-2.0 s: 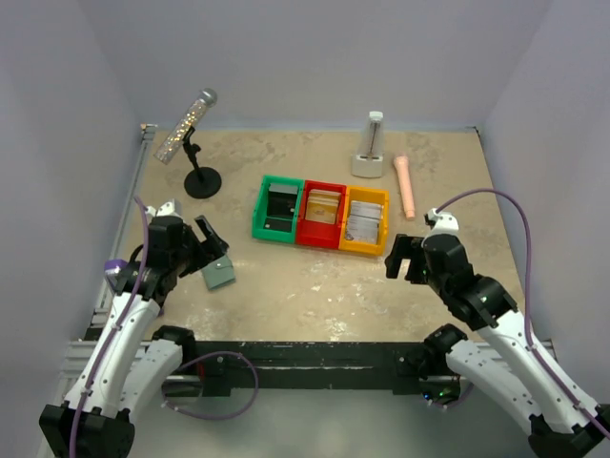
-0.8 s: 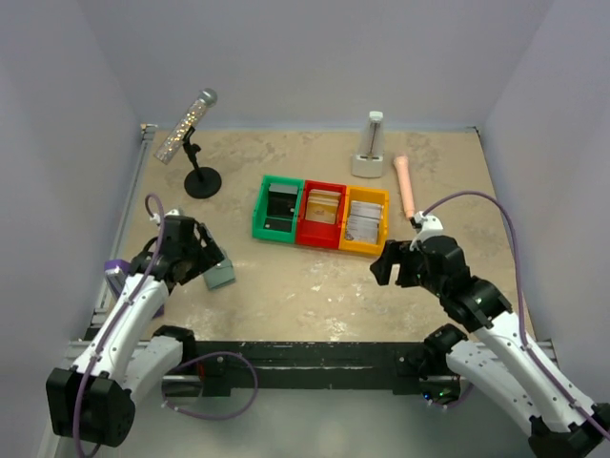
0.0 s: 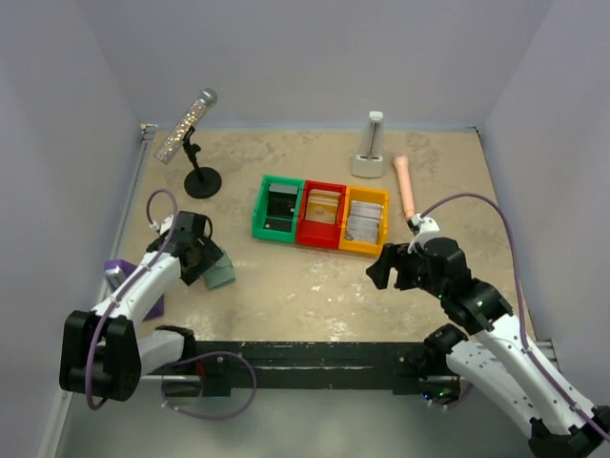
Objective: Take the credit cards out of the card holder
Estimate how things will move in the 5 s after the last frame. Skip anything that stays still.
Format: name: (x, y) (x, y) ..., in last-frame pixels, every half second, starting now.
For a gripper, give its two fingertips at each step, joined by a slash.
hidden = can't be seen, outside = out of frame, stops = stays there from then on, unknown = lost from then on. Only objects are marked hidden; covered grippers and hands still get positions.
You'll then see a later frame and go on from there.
grey-green card holder: (217, 270) (220, 268) (241, 277) (265, 288) (297, 289) (301, 288) (301, 288) (301, 288) (303, 289) (307, 293) (314, 296)
robot's left gripper: (197, 275)/(216, 259) (204, 275)/(220, 261) (221, 281)/(235, 271) (251, 289)/(265, 283) (283, 293)/(297, 287) (273, 291)/(298, 281) (265, 294)/(280, 290) (277, 284)/(287, 281) (284, 285)/(291, 283) (292, 286)/(297, 285) (299, 290)/(305, 289)
robot's right gripper: (368, 270)/(394, 265) (366, 270)/(392, 266) (366, 271)/(392, 266) (363, 277)/(388, 273) (357, 281)/(381, 279) (356, 282)/(380, 279) (331, 280)/(348, 276) (311, 272)/(321, 270) (310, 281)/(317, 279) (314, 287)/(320, 285) (323, 289)/(331, 288)

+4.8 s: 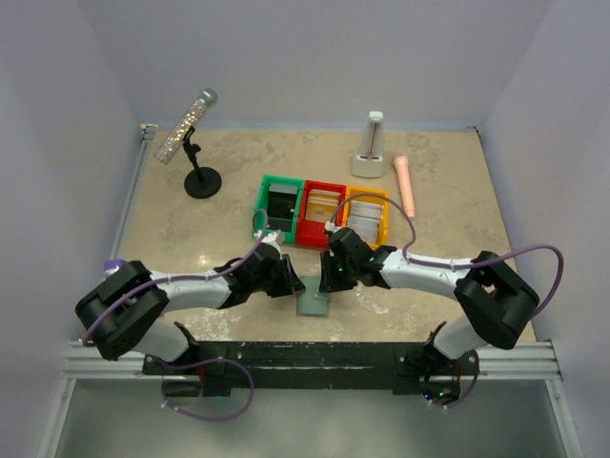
robot's left gripper: (298, 289)/(304, 288) (285, 291)/(298, 288) (269, 284)/(294, 279) (284, 294)/(296, 293) (297, 297)/(308, 295) (297, 296)/(306, 294) (300, 296)/(307, 294) stops
robot's right gripper: (321, 289)/(328, 288) (331, 284)/(344, 281) (330, 280)/(359, 269) (325, 284)/(344, 280) (327, 294)/(344, 292) (324, 294)/(341, 293) (321, 291)/(335, 290) (322, 286)/(332, 286) (324, 284)/(332, 283) (328, 281)/(328, 281) (330, 285)/(330, 285)

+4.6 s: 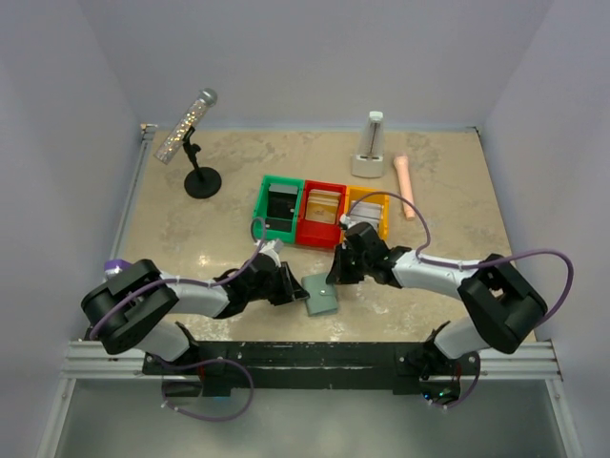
grey-green card holder: (320, 294) (326, 298) (331, 303) (336, 305) (333, 303) (333, 308) (327, 306) (325, 308) (324, 306) (313, 284) (309, 276)
robot's left gripper: (305, 295)/(308, 294) (299, 297)/(307, 295) (292, 300)/(303, 298) (299, 289)/(309, 288) (302, 275)/(310, 282) (306, 290)/(314, 297) (313, 289)/(316, 299) (315, 295)/(316, 298) (315, 295)/(316, 296) (308, 260)/(311, 261) (294, 264)/(298, 264)
robot's right gripper: (327, 281)/(327, 281) (330, 286)/(330, 286) (331, 287)/(331, 287) (338, 290)/(338, 290) (335, 288)/(335, 288) (333, 294)/(333, 294) (329, 291)/(329, 291) (328, 292)/(328, 292) (331, 285)/(339, 281) (341, 276)/(357, 268) (325, 268)/(346, 256)

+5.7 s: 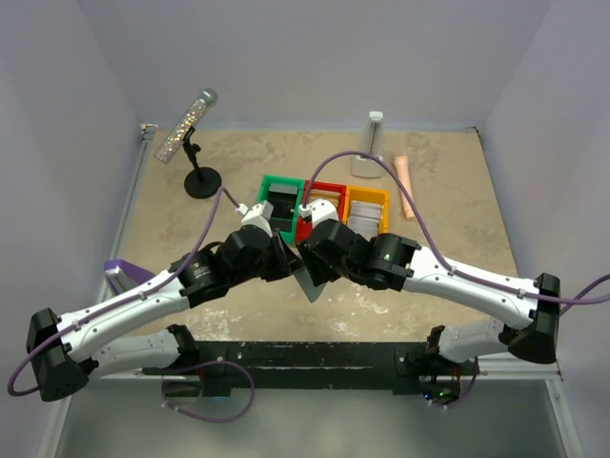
grey-green card holder: (309, 276) (310, 277) (309, 276) (309, 276) (309, 276) (310, 277) (311, 280) (311, 288) (315, 292) (319, 296) (325, 303)
robot's left gripper: (299, 264)/(303, 263) (300, 266)/(304, 264) (299, 268)/(302, 267) (299, 268)/(303, 267) (300, 268)/(304, 267) (300, 267)/(304, 266) (297, 273)/(301, 271) (300, 279)/(303, 279) (308, 281)/(310, 282) (310, 286)/(311, 289) (315, 292)/(315, 295)
robot's right gripper: (310, 268)/(330, 256) (310, 269)/(328, 257) (311, 268)/(325, 259) (313, 266)/(318, 263) (315, 264)/(315, 264) (319, 265)/(319, 265) (333, 267)/(333, 267) (329, 273)/(348, 263) (324, 285)/(338, 276) (333, 288)/(346, 279) (338, 295)/(352, 286)

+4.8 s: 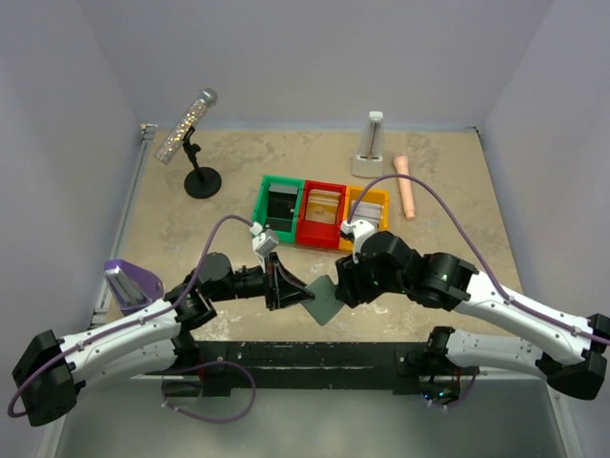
grey-green card holder: (323, 300) (329, 307) (330, 311) (329, 316) (336, 306) (345, 294) (357, 275) (347, 275) (334, 283) (325, 284) (323, 295)
robot's left gripper: (313, 292)/(314, 295) (318, 296)/(318, 299) (319, 299)/(319, 302) (319, 301)/(318, 305) (321, 299)/(319, 302) (317, 274)/(319, 288) (314, 268)/(327, 276) (314, 264)/(330, 267) (306, 279)/(319, 281) (300, 280)/(310, 282) (285, 291)/(297, 291)
robot's right gripper: (337, 293)/(350, 284) (340, 292)/(354, 282) (338, 293)/(351, 284) (332, 308)/(340, 298) (334, 312)/(335, 309) (345, 302)/(345, 302) (372, 269)/(372, 269) (364, 270)/(365, 269) (352, 282)/(352, 282) (343, 285)/(343, 285) (343, 298)/(343, 298)

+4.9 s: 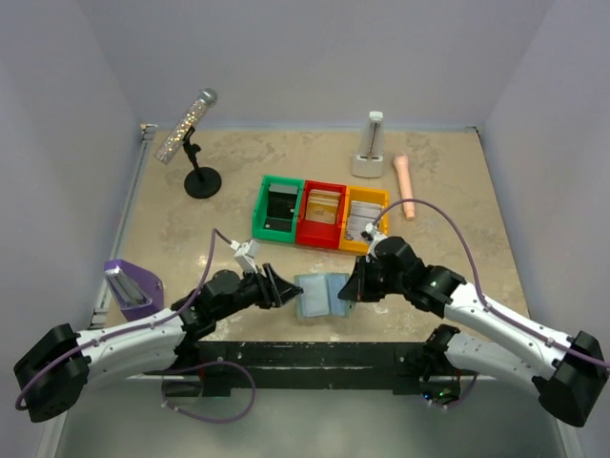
robot's left gripper: (291, 288)/(301, 288) (263, 294)/(284, 291) (264, 291)/(284, 288) (291, 299)/(301, 299) (301, 288)/(312, 289) (302, 289)/(313, 290) (301, 295)/(313, 296) (315, 294)/(325, 296) (305, 289)/(317, 290) (300, 293)/(311, 294) (310, 295)/(321, 296)

